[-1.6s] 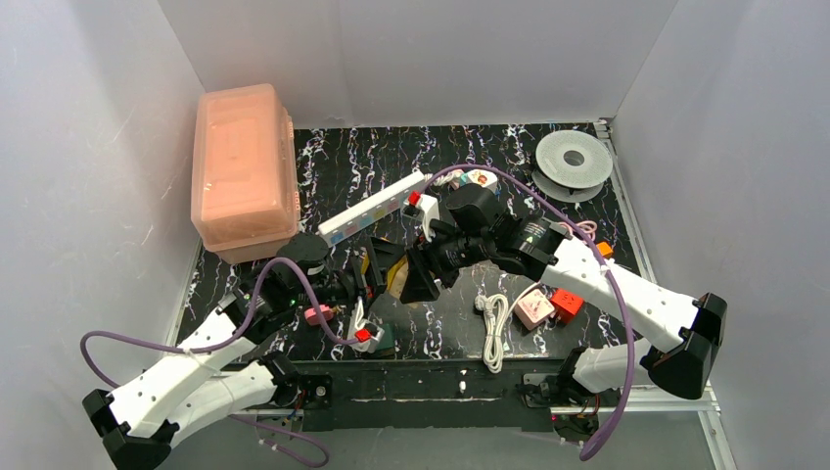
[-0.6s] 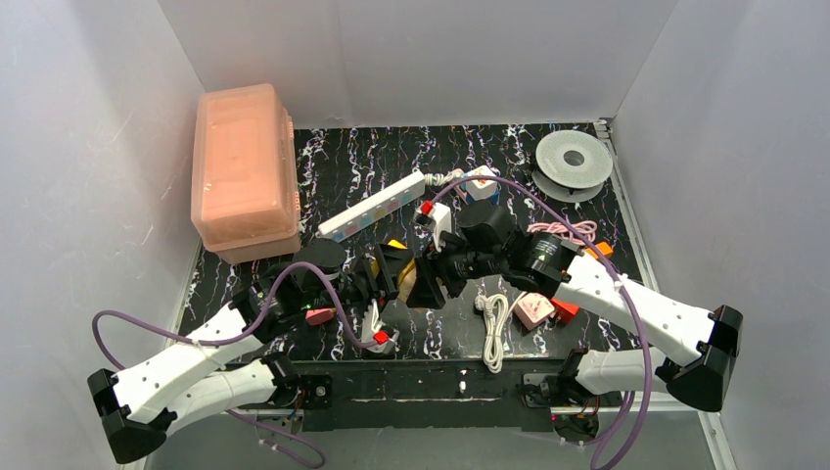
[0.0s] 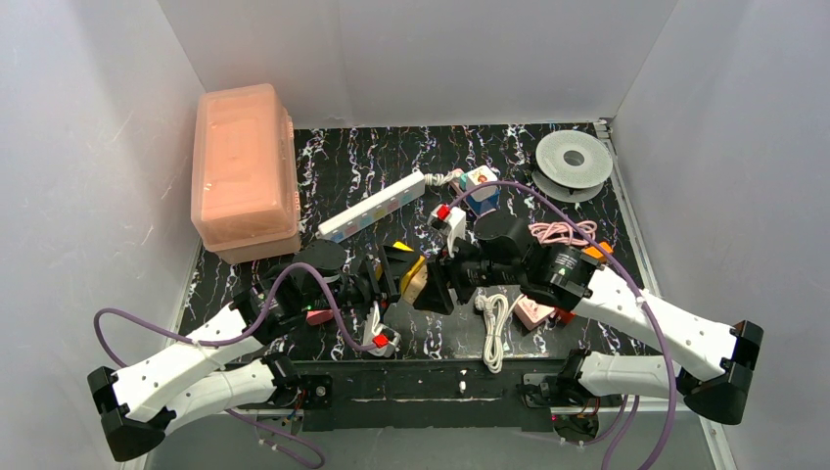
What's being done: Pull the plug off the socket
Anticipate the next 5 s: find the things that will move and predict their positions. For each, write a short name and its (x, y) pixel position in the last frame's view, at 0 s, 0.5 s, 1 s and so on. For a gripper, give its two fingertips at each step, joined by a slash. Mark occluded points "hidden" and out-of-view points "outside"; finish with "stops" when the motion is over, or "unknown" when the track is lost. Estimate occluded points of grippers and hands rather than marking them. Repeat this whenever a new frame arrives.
yellow cube socket: (403, 267) (385, 257) (368, 247) (364, 263) (363, 288) hidden hidden hidden (357, 308) stops
tan cube plug: (423, 287) (442, 304) (461, 321) (463, 321) (459, 316) hidden hidden hidden (468, 321) stops
robot's left gripper: (415, 255)/(404, 274) (417, 255)/(406, 275) (380, 238)/(368, 258) (375, 263)/(369, 286) (374, 285)/(368, 308) (368, 293)/(364, 317) (365, 293)/(357, 331) (373, 259)/(370, 303) (393, 195)/(409, 232) (405, 197)/(421, 230) (394, 191)/(412, 222)
robot's right gripper: (416, 303)/(429, 286) (420, 305)/(433, 289) (453, 336)/(466, 321) (455, 332)/(472, 319) (452, 322)/(472, 311) (447, 321)/(468, 311) (449, 323)/(470, 316) (458, 318)/(487, 308) (487, 231)/(523, 228) (481, 210)/(515, 207) (469, 200)/(500, 193)

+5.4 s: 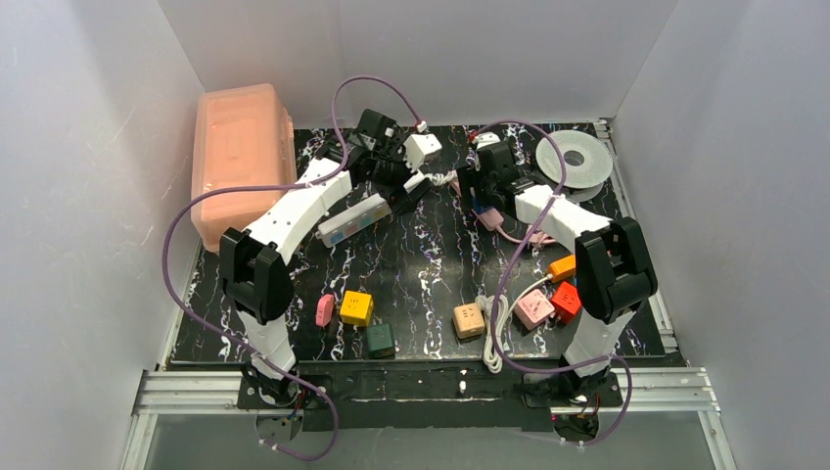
white cube plug: hidden hidden hidden (477, 179) (478, 183) (483, 189) (485, 203) (479, 225) (476, 234) (475, 238) (467, 242)
blue cube adapter: (482, 200) (482, 200) (482, 200) (480, 199) (478, 201) (476, 203) (477, 203) (475, 211) (474, 217) (473, 221) (471, 224)
small teal plug: hidden hidden hidden (463, 182) (462, 182) (461, 183) (466, 178) (467, 189) (467, 195) stops
coiled pink cable: (560, 234) (560, 234) (560, 234) (557, 234) (556, 234) (553, 234) (545, 234) (541, 232) stops
robot's left gripper: (397, 180)/(416, 210) (408, 175)/(426, 201) (432, 174)/(446, 199) (441, 169)/(453, 195) (444, 178)/(448, 186) (442, 183)/(445, 189) (439, 174)/(442, 180) (444, 177)/(446, 183) (447, 182)/(447, 190) (449, 187)/(449, 194) (449, 190)/(449, 198)
robot's right gripper: (467, 199)/(496, 191) (468, 194)/(492, 188) (467, 201)/(496, 196) (471, 188)/(501, 187) (474, 191)/(501, 192) (484, 187)/(509, 190) (491, 201)/(514, 204) (510, 183)/(531, 187) (489, 177)/(504, 179) (472, 159)/(485, 152) (447, 168)/(455, 159)

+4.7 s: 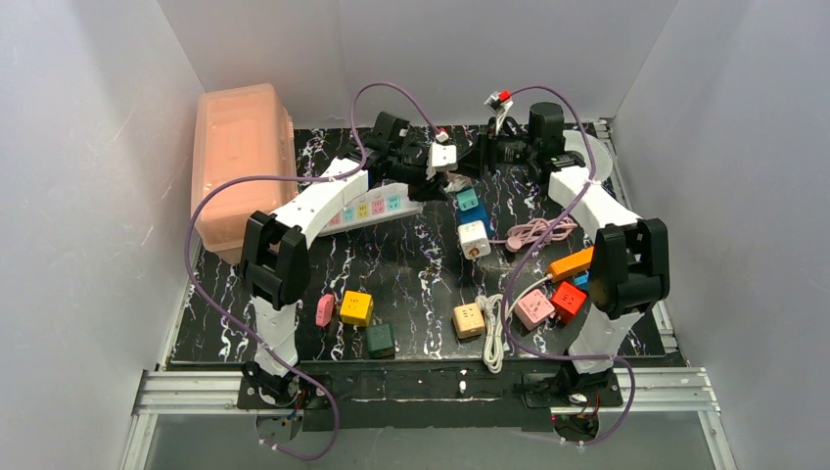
white power strip: (364, 210) (364, 210) (364, 211) (363, 213) (362, 216) (362, 216) (363, 217) (358, 215) (352, 213) stops
white corded plug: (455, 183) (455, 186) (455, 189) (457, 194) (458, 199) (458, 200) (460, 204) (451, 195) (441, 187) (431, 178) (434, 188)
pink power strip: (468, 205) (469, 209) (469, 212) (469, 216) (469, 221) (469, 223) (469, 229) (474, 227) (479, 225) stops
white cube plug: (473, 240) (464, 242) (457, 245) (459, 251) (460, 257) (458, 258) (456, 262) (456, 256) (456, 251) stops
blue cube adapter: (473, 222) (470, 226) (467, 229) (467, 234) (467, 239) (466, 241) (466, 245) (469, 243) stops
small teal plug: (467, 200) (464, 202) (462, 205) (462, 210) (463, 216) (462, 217) (464, 221) (468, 217) (472, 214) stops
coiled pink cable: (539, 232) (536, 235) (533, 237) (530, 238) (528, 240) (526, 241) (521, 244) (525, 246) (530, 247) stops
robot's left gripper: (449, 190)/(449, 198) (449, 190)/(449, 198) (447, 191)/(447, 199) (448, 197)/(447, 205) (450, 204)/(449, 211) (450, 200)/(450, 207) (453, 213)/(452, 221) (456, 211)/(453, 221) (442, 208)/(441, 216) (419, 186)/(421, 192) (422, 184)/(426, 192)
robot's right gripper: (448, 167)/(456, 158) (447, 171)/(450, 166) (448, 172)/(451, 168) (447, 177)/(449, 173) (449, 182)/(451, 178) (450, 179)/(453, 175) (456, 186)/(458, 183) (468, 176)/(472, 173) (474, 171)/(480, 171) (473, 179)/(478, 178) (468, 182)/(473, 181)

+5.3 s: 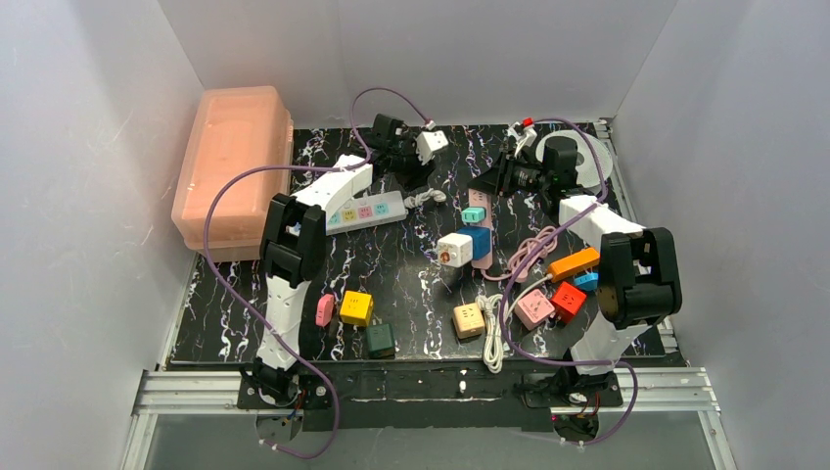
pink power strip: (481, 227) (476, 230) (469, 227) (464, 222) (457, 220) (458, 219) (461, 217) (465, 218) (470, 219) (460, 228) (456, 235)
white cube plug: (454, 251) (449, 252) (441, 247) (439, 240) (434, 236) (433, 234) (432, 232) (431, 231) (431, 230) (420, 238) (408, 241)
blue cube adapter: (473, 243) (469, 245) (462, 242) (458, 236) (452, 234) (451, 233) (453, 232) (453, 231) (455, 231) (443, 242) (437, 248)
small teal plug: (473, 216) (468, 217) (461, 213) (457, 208) (451, 205) (450, 204) (452, 202) (452, 201) (454, 201) (444, 215) (440, 225)
coiled pink cable: (529, 253) (526, 258) (520, 264) (513, 266) (505, 268) (505, 270) (506, 272) (509, 274) (513, 276) (504, 276) (501, 275)
robot's left gripper: (422, 172)/(427, 184) (414, 175)/(419, 213) (435, 224)/(430, 265) (447, 223)/(444, 266) (449, 225)/(446, 267) (450, 222)/(446, 262) (450, 219)/(446, 259) (443, 217)/(440, 256) (447, 215)/(446, 255) (448, 214)/(447, 255) (436, 188)/(441, 230)
robot's right gripper: (468, 182)/(472, 181) (465, 184)/(469, 183) (458, 180)/(462, 180) (457, 172)/(461, 173) (448, 173)/(452, 173) (452, 170)/(457, 171) (455, 170)/(462, 170) (453, 170)/(461, 171) (461, 169)/(470, 169) (463, 168)/(473, 168) (451, 188)/(460, 187)

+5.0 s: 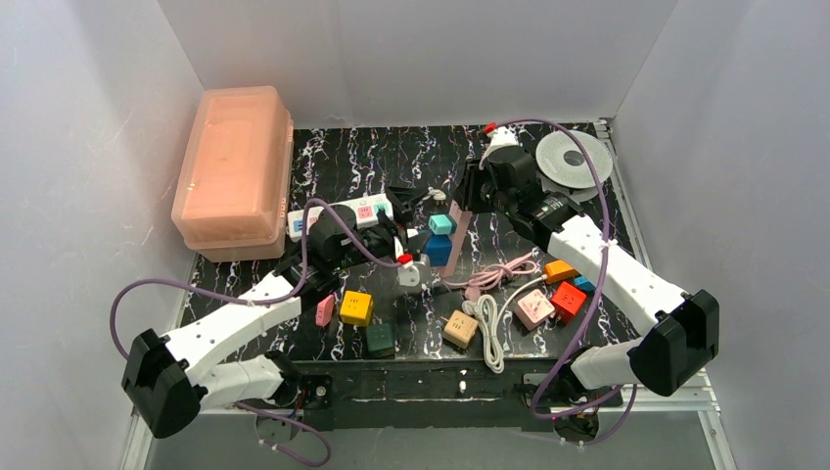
pink power strip: (456, 235) (456, 234) (456, 232) (458, 232) (461, 231) (459, 232) (453, 234) (449, 234) (444, 232) (438, 232) (433, 233)
white cube plug: (409, 241) (407, 239) (405, 238) (406, 237) (408, 236) (406, 235) (401, 235) (397, 235) (393, 236) (387, 239) (382, 242)
blue cube adapter: (437, 248) (435, 245) (433, 243) (435, 242) (437, 240) (436, 239) (431, 240) (427, 240) (423, 241) (417, 243) (412, 245)
small teal plug: (440, 225) (439, 223) (438, 222) (440, 222) (443, 221) (443, 221) (439, 222) (435, 221) (430, 220) (423, 222) (418, 224)
coiled pink cable: (501, 275) (501, 275) (501, 274) (501, 275) (503, 276) (500, 276) (494, 276) (490, 275) (487, 277) (483, 282) (479, 286)
robot's left gripper: (429, 192)/(433, 233) (432, 259)/(410, 288) (447, 240)/(426, 264) (443, 239)/(430, 257) (444, 234)/(433, 253) (435, 239)/(425, 258) (431, 237)/(422, 257) (429, 237)/(420, 257) (428, 234)/(420, 254) (415, 240)/(407, 261) (414, 242)/(407, 264)
robot's right gripper: (455, 193)/(465, 193) (453, 194)/(463, 194) (455, 194)/(464, 194) (457, 194)/(467, 194) (464, 193)/(474, 193) (461, 198)/(471, 199) (449, 214)/(470, 219) (446, 213)/(456, 215) (444, 205)/(454, 205) (435, 209)/(445, 208) (433, 212)/(455, 210)

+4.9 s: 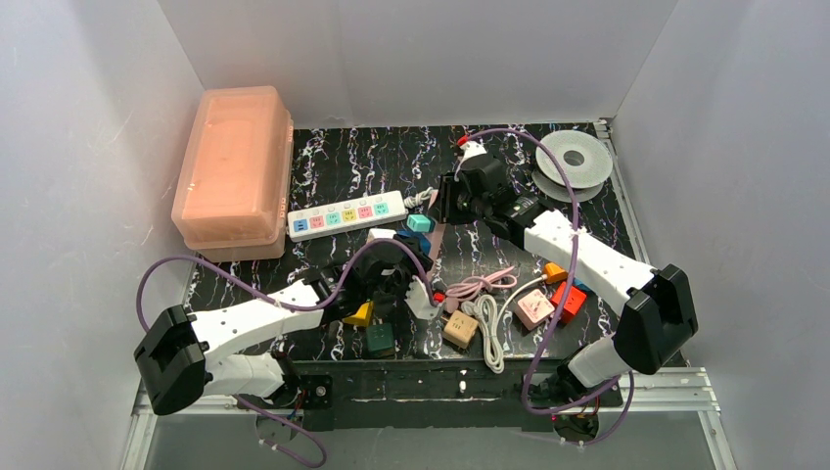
pink power strip: (433, 232) (432, 235) (432, 233) (431, 219) (429, 205) (431, 195) (434, 187) (439, 188) (444, 189) (456, 195) (490, 213)
white cube plug: (383, 241) (381, 242) (380, 241) (381, 229) (382, 218) (387, 211) (392, 205) hidden hidden hidden (445, 216)
blue cube adapter: (412, 244) (411, 246) (410, 244) (411, 233) (412, 221) (416, 211) (422, 205) (427, 206) (433, 207) (444, 210) (474, 219)
small teal plug: (419, 223) (417, 224) (415, 222) (413, 210) (411, 197) (413, 187) (416, 180) (422, 180) (428, 181) (440, 184) (476, 194)
coiled pink cable: (480, 286) (477, 286) (475, 285) (472, 284) (470, 281) (473, 278) (476, 276) (480, 277) (484, 277) (489, 282) (509, 289)
orange power strip: (577, 264) (577, 264) (577, 264) (577, 264) (577, 264) (577, 264) (577, 264) (577, 264) (577, 264) (579, 263) (595, 270)
robot's left gripper: (415, 241)/(407, 262) (415, 243)/(408, 266) (411, 241)/(405, 263) (419, 221)/(416, 245) (413, 217)/(411, 241) (417, 204)/(418, 230) (420, 199)/(423, 225) (425, 200)/(427, 227) (428, 201)/(431, 227) (431, 205)/(433, 233) (410, 225)/(411, 227)
robot's right gripper: (435, 210)/(445, 209) (442, 218)/(469, 215) (450, 259)/(475, 254) (420, 266)/(445, 256) (414, 248)/(433, 242) (412, 238)/(430, 231) (427, 229)/(436, 226) (434, 231)/(443, 228) (438, 232)/(447, 230) (443, 236)/(452, 235) (485, 247)/(495, 250)

